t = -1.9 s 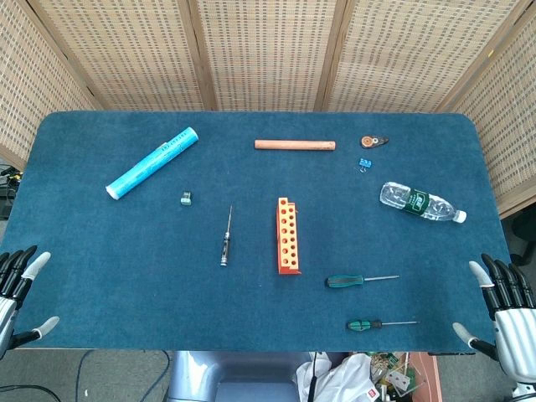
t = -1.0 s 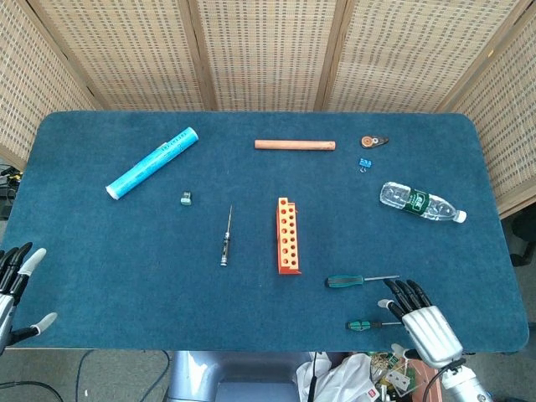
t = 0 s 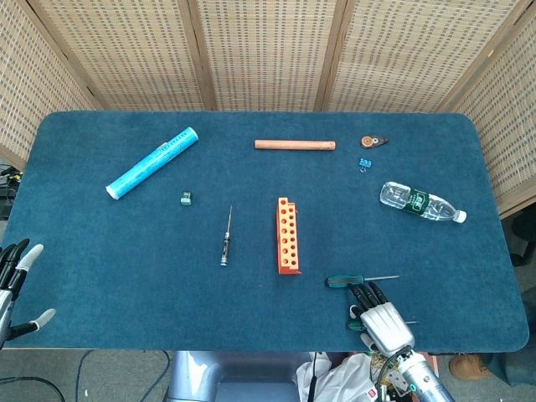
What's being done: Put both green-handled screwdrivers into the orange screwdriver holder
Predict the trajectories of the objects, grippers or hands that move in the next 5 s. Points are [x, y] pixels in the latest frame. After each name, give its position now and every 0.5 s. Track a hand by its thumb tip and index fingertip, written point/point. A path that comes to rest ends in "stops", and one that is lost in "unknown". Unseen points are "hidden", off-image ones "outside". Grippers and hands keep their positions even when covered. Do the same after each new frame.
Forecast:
small green-handled screwdriver: [379, 325] [379, 325] [375, 324] [370, 311] [331, 295] [290, 254] [286, 240] [287, 241] [290, 242] stops
left robot hand: [54, 311]/[41, 246] [54, 311]/[41, 246] [54, 311]/[40, 246] [51, 312]/[38, 246] [49, 309]/[33, 244] [53, 303]/[39, 239] [57, 301]/[44, 237] stops
right robot hand: [363, 336]/[353, 317] [363, 333]/[356, 318] [358, 332]/[353, 317] [358, 316]/[354, 299] [326, 300]/[322, 281] [292, 256]/[290, 237] [288, 243]/[288, 222] [288, 245]/[287, 225] [292, 245]/[291, 227] [293, 249]/[292, 233] [293, 249]/[292, 233]

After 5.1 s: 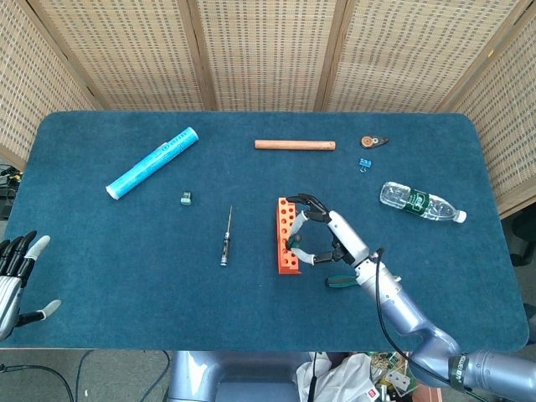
small green-handled screwdriver: [291, 245] [291, 249] [294, 254] [293, 255] [292, 256] [288, 261] stops
right robot hand: [293, 249]/[292, 233] [294, 255]/[291, 239] [296, 260]/[294, 244] [295, 261]/[293, 245] [293, 262]/[292, 247] [287, 268]/[285, 254] [287, 269]/[284, 252] [291, 267]/[283, 241] [340, 284]/[330, 249] [344, 294]/[336, 265] [343, 292]/[336, 270]

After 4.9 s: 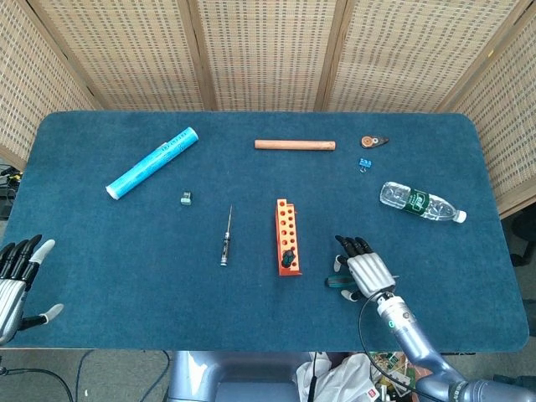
large green-handled screwdriver: [359, 281] [359, 281] [360, 281] [351, 273] [338, 245] [321, 219] [307, 219] [295, 220] [289, 220] stops
right robot hand: [343, 292]/[337, 270] [340, 291]/[333, 271] [340, 289]/[335, 273] [335, 281]/[330, 264] [332, 252]/[332, 233] [320, 228]/[321, 208] [306, 227]/[307, 208] [294, 228]/[294, 209] [287, 228]/[288, 209] stops

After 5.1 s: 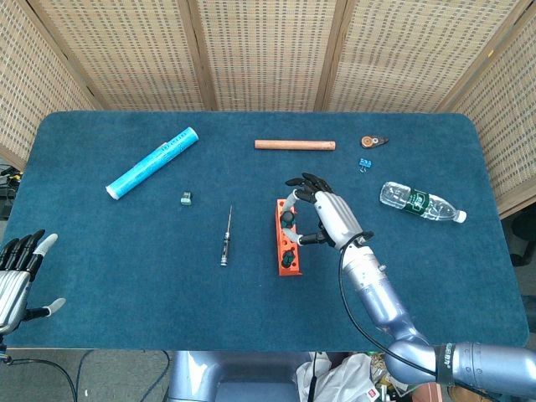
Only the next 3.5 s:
right robot hand: [285, 229]/[284, 210] [284, 232]/[283, 214] [284, 230]/[284, 212] [283, 233]/[283, 215] [284, 235]/[283, 216] [283, 240]/[281, 215] [290, 243]/[286, 201] [321, 241]/[317, 185]

